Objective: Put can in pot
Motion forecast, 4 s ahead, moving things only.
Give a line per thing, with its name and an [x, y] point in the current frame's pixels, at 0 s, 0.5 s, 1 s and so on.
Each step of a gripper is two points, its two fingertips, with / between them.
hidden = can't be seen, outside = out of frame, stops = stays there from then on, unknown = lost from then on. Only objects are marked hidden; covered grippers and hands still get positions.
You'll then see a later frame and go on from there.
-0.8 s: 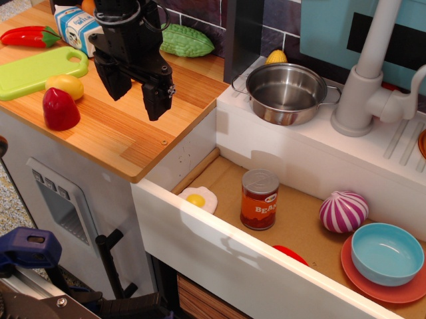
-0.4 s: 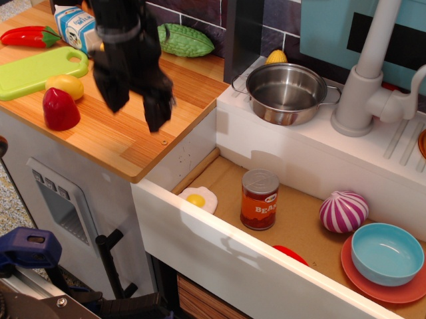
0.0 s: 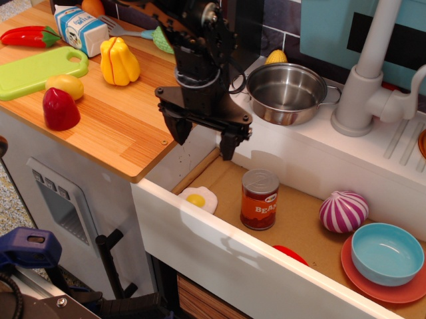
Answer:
orange can of beans: [259, 200] [259, 200] [257, 198] [255, 194] [258, 187] [260, 180] [256, 137] [250, 86] [260, 49]
black robot gripper: [182, 145]/[226, 159] [224, 166]/[268, 182] [232, 178]/[274, 195] [231, 185]/[272, 202] [234, 181]/[272, 197] [237, 177]/[273, 192] [233, 131]/[270, 150] [228, 74]/[267, 100] [241, 38]/[276, 63]

